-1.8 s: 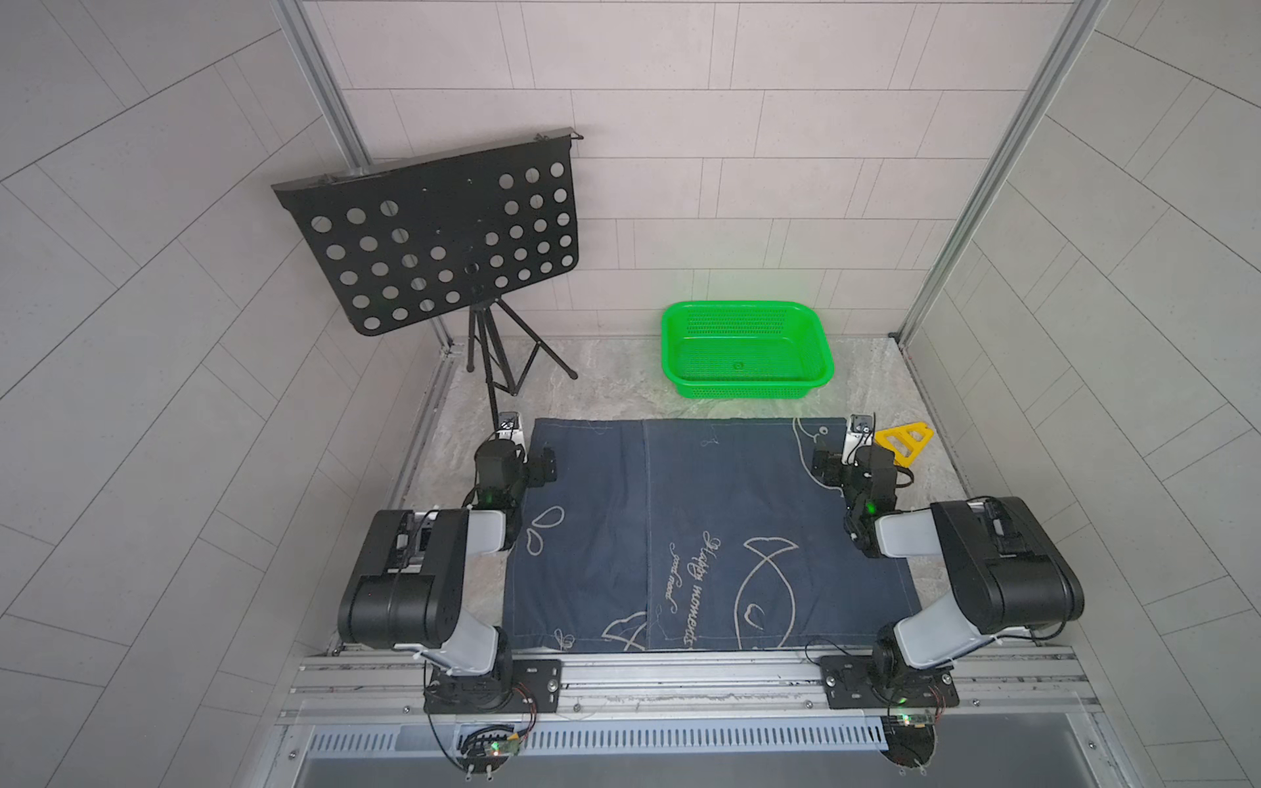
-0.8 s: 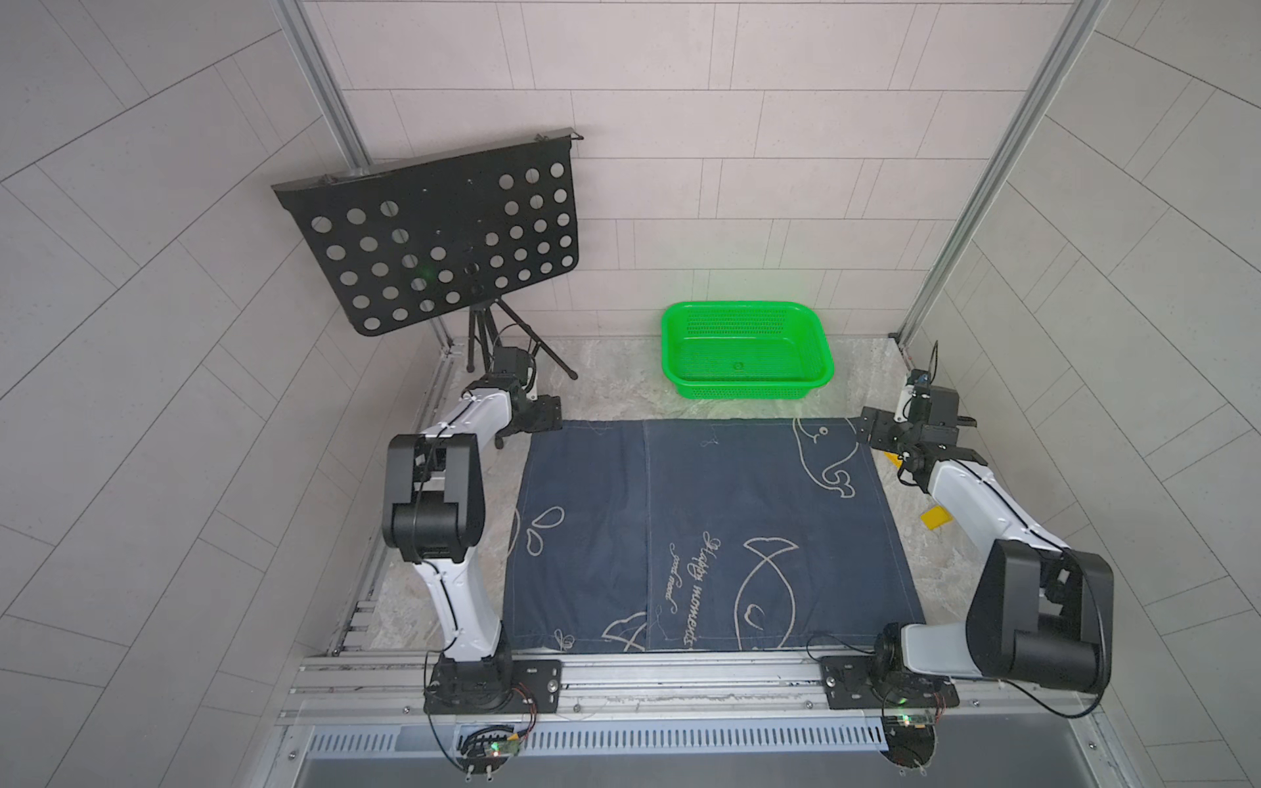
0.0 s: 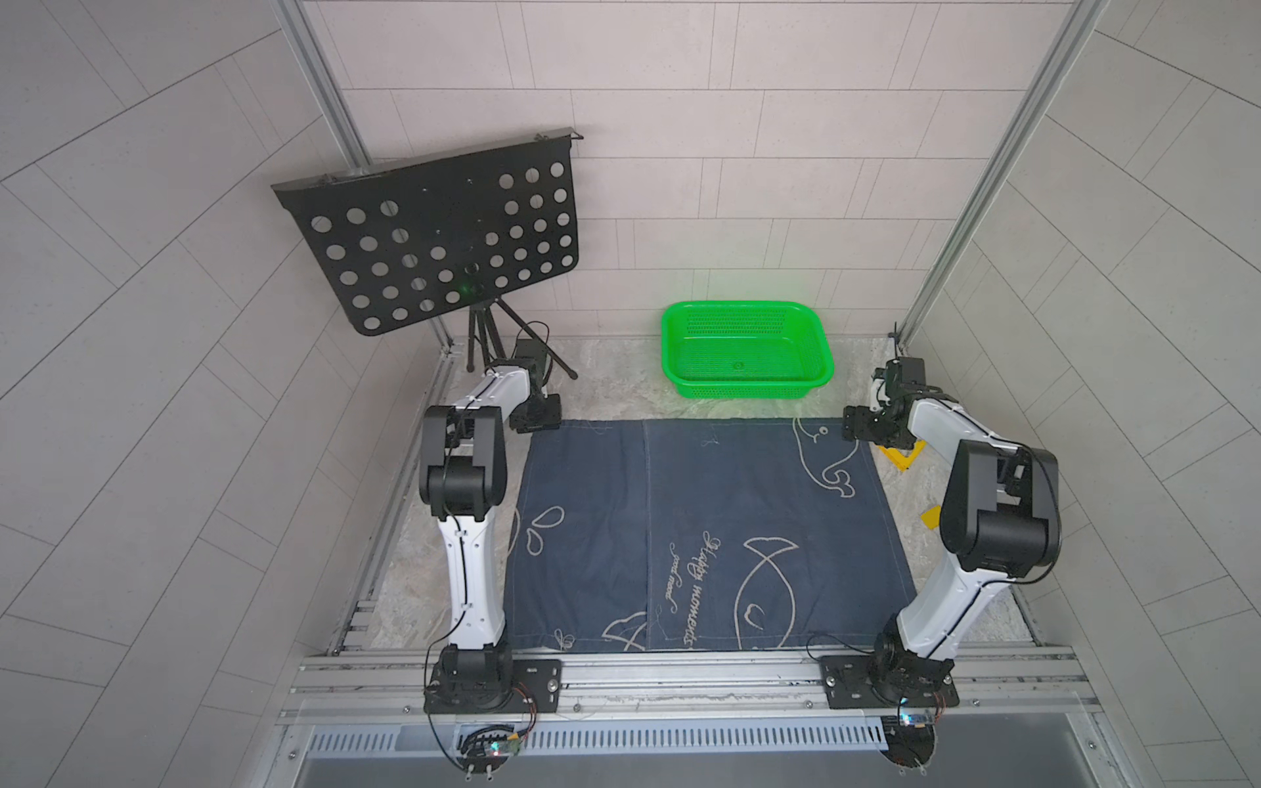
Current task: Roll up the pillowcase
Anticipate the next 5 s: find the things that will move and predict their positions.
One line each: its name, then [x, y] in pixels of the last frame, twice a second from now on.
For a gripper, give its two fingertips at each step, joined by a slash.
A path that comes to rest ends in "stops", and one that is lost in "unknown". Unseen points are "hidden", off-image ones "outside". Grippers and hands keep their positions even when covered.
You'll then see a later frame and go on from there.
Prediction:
dark blue pillowcase: [705, 536] [705, 536] [705, 536] [705, 536] [703, 511] [700, 479] [696, 448] [696, 458] [696, 477] [695, 483] [694, 487]
left gripper: [538, 426]/[558, 424] [538, 427]/[558, 422] [541, 427]/[554, 423] [545, 427]/[552, 425] [542, 404]/[547, 402] [536, 375]/[542, 374] [531, 347]/[537, 345] [529, 384]/[535, 381] [528, 440]/[534, 436] [527, 477]/[533, 473] [525, 496]/[531, 494]
right gripper: [845, 431]/[853, 420] [845, 427]/[853, 418] [845, 421]/[853, 418] [847, 420]/[853, 419] [853, 401]/[858, 400] [859, 378]/[864, 375] [866, 355]/[870, 350] [868, 400]/[872, 394] [869, 462]/[873, 456] [870, 493]/[874, 487] [872, 500]/[876, 494]

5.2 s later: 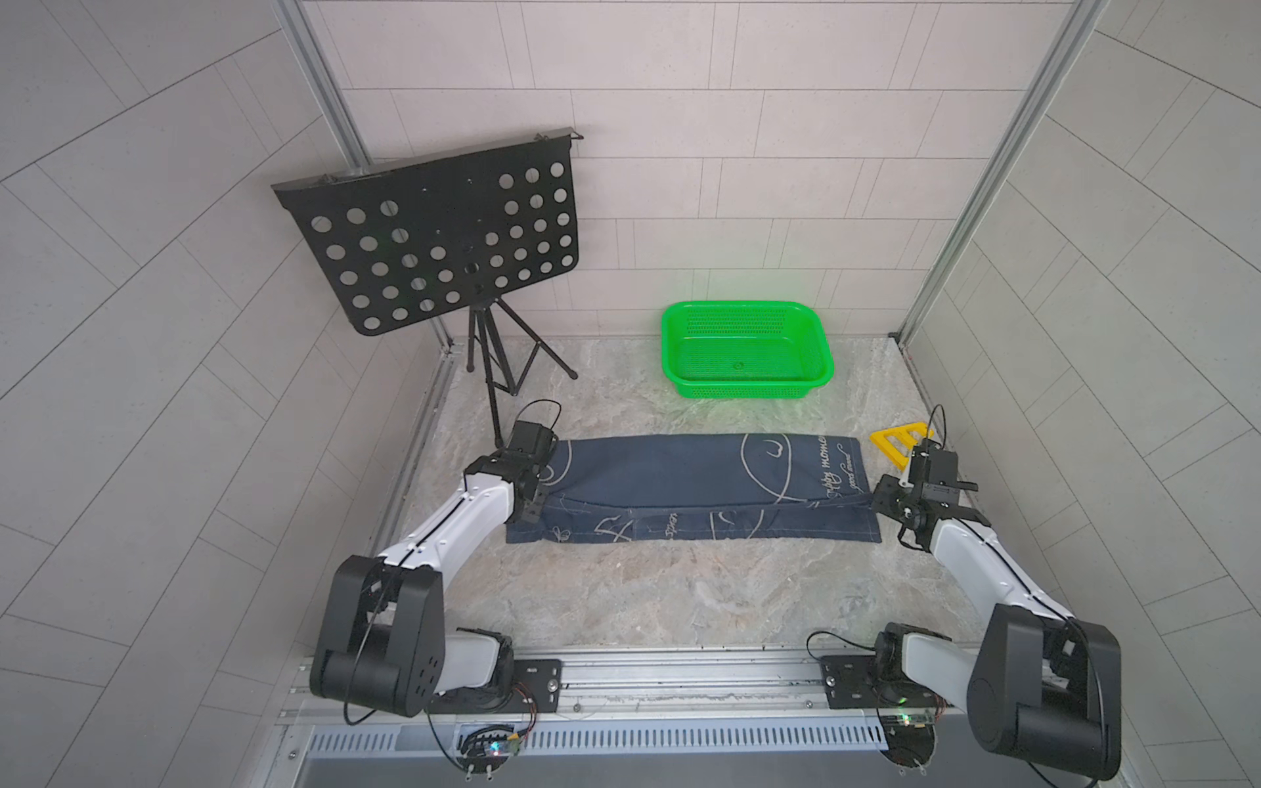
left gripper: [524, 504]/[530, 502] [516, 507]/[525, 503] [510, 511]/[522, 506] [507, 528]/[530, 515] [505, 544]/[539, 525] [503, 546]/[538, 528] [502, 548]/[538, 528] [502, 544]/[540, 528] [491, 525]/[531, 513] [549, 488]/[587, 485] [568, 508]/[605, 507]
right gripper: [873, 502]/[877, 496] [856, 505]/[863, 491] [844, 507]/[852, 488] [848, 513]/[857, 495] [853, 519]/[862, 501] [853, 516]/[861, 502] [862, 511]/[867, 501] [859, 525]/[865, 517] [870, 543]/[876, 529] [858, 511]/[867, 493] [841, 507]/[851, 488]

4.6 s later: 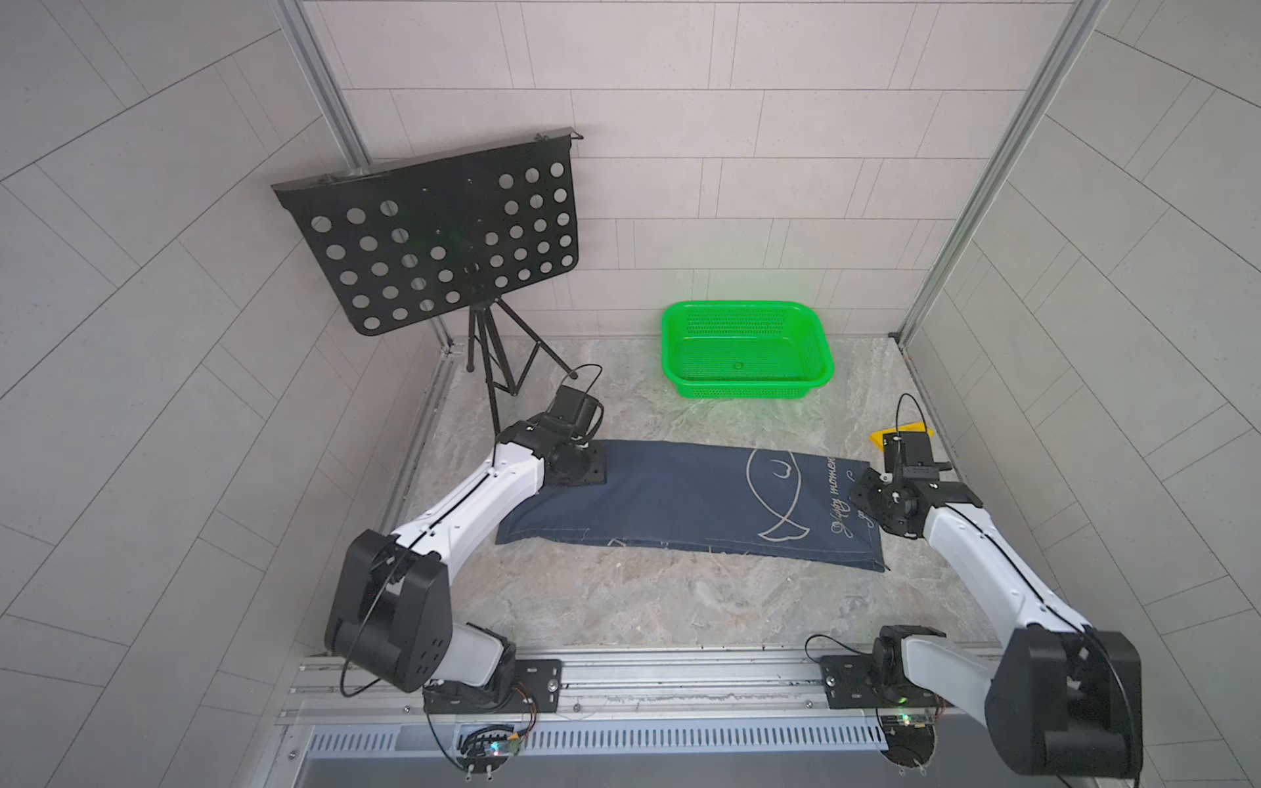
left gripper: [562, 481]/[599, 479] [569, 514]/[607, 514] [558, 514]/[595, 512] [558, 487]/[595, 485] [680, 494]/[696, 477] [727, 514]/[745, 499] [738, 516]/[757, 502] [742, 513]/[760, 497] [741, 512]/[759, 498] stops
right gripper: [855, 504]/[865, 485] [837, 508]/[847, 489] [853, 496]/[863, 479] [865, 500]/[873, 481] [855, 496]/[861, 477] [853, 492]/[859, 475] [853, 486]/[857, 478] [853, 483]/[857, 475] [836, 477]/[840, 469] [811, 473]/[815, 465] [788, 473]/[792, 465]

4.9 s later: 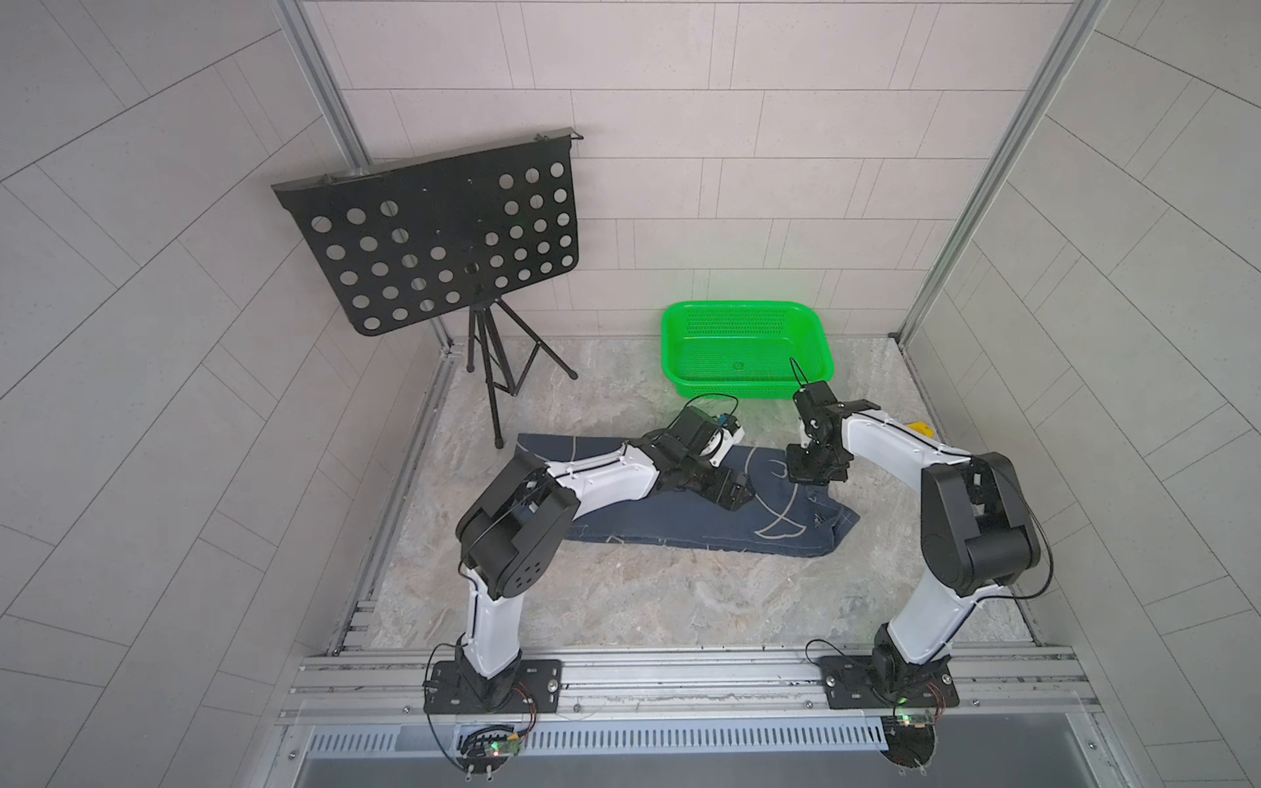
left gripper: [733, 508]/[751, 494] [729, 513]/[746, 497] [724, 518]/[742, 502] [726, 523]/[745, 508] [747, 531]/[764, 517] [760, 551]/[777, 536] stops
right gripper: [790, 473]/[794, 465] [780, 473]/[784, 465] [775, 478]/[779, 466] [777, 470]/[781, 454] [777, 457]/[782, 439] [771, 453]/[776, 437] stops

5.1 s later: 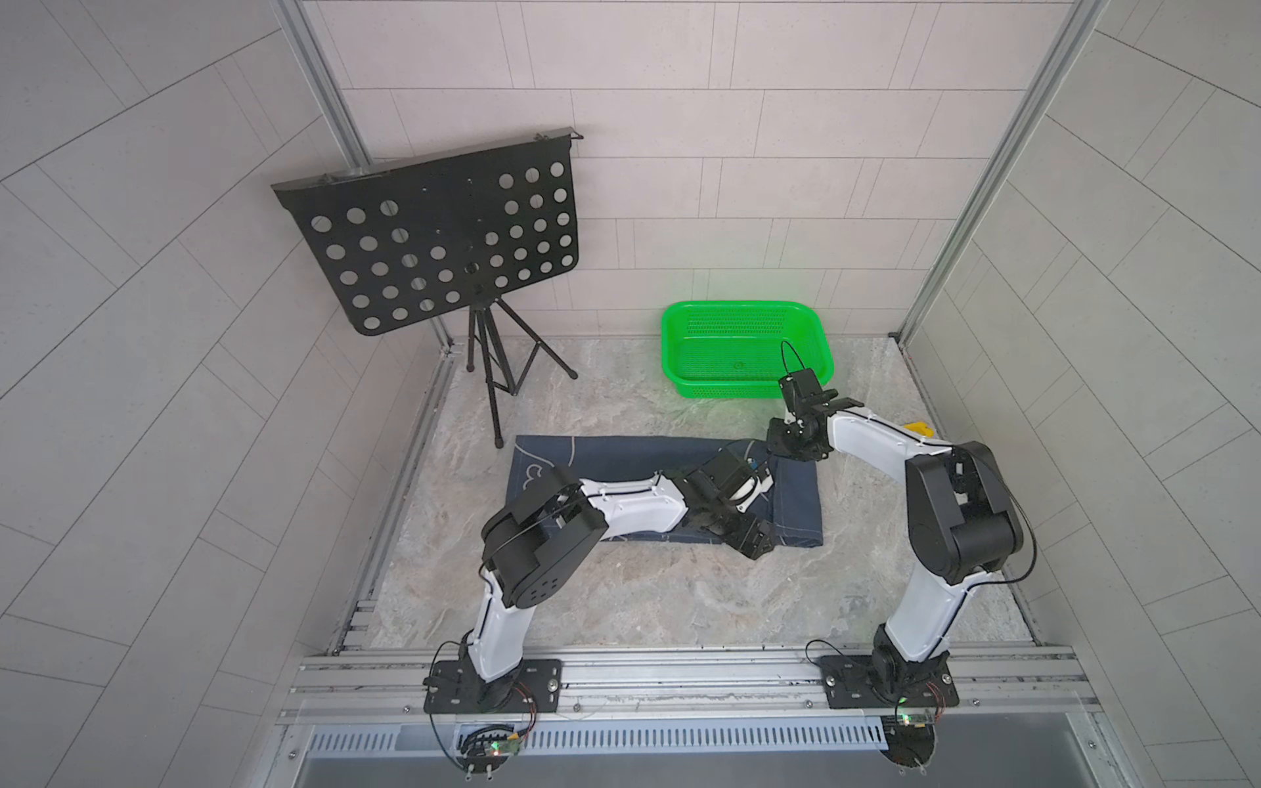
left gripper: [755, 558]/[772, 542] [757, 554]/[772, 540] [766, 538]/[782, 527] [770, 542]/[786, 531] [768, 548]/[787, 535] [765, 546]/[786, 532] [763, 541]/[781, 528] [760, 536]/[776, 524] [694, 516]/[705, 500] [674, 518]/[686, 500] [676, 520]/[688, 504]
right gripper: [768, 449]/[772, 439] [769, 453]/[774, 435] [801, 480]/[811, 458] [814, 501]/[825, 478] [816, 500]/[826, 477] [813, 486]/[822, 468] [813, 483]/[819, 469] [812, 481]/[816, 471] [784, 473]/[788, 465] [745, 469]/[749, 461] [725, 468]/[729, 457]

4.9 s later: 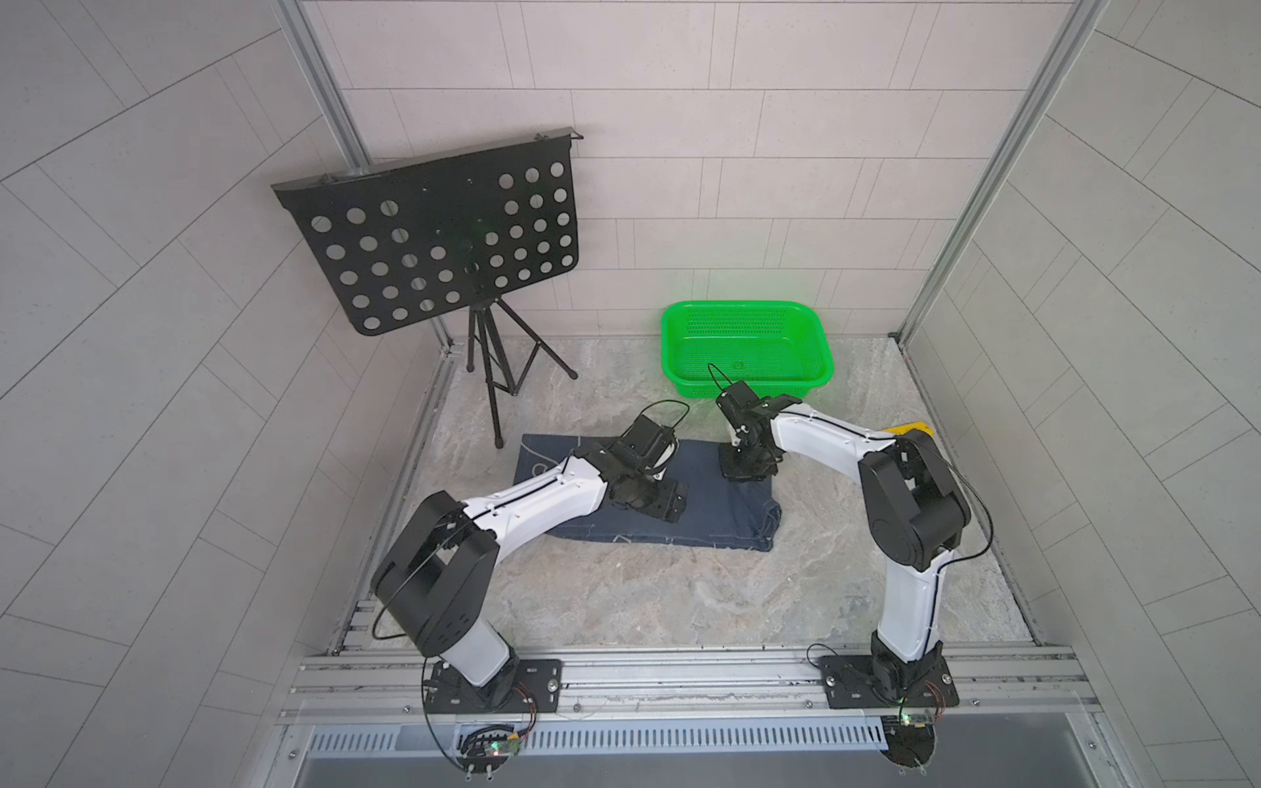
left gripper: [674, 520]/[686, 504] [684, 518]/[696, 502] [720, 535]/[733, 520] [725, 558]/[737, 544] [731, 534]/[746, 519] [721, 520]/[739, 506] [716, 528]/[736, 513] [716, 530]/[735, 514] [713, 522]/[730, 508] [686, 497]/[697, 479] [661, 498]/[671, 480]
right gripper: [723, 473]/[727, 463] [733, 451]/[739, 435] [736, 445]/[744, 427] [731, 437]/[739, 420] [757, 428]/[770, 413] [774, 479]/[792, 461] [768, 480]/[777, 461] [763, 482]/[770, 471] [764, 477]/[770, 470] [755, 474]/[759, 466] [736, 468]/[740, 461]

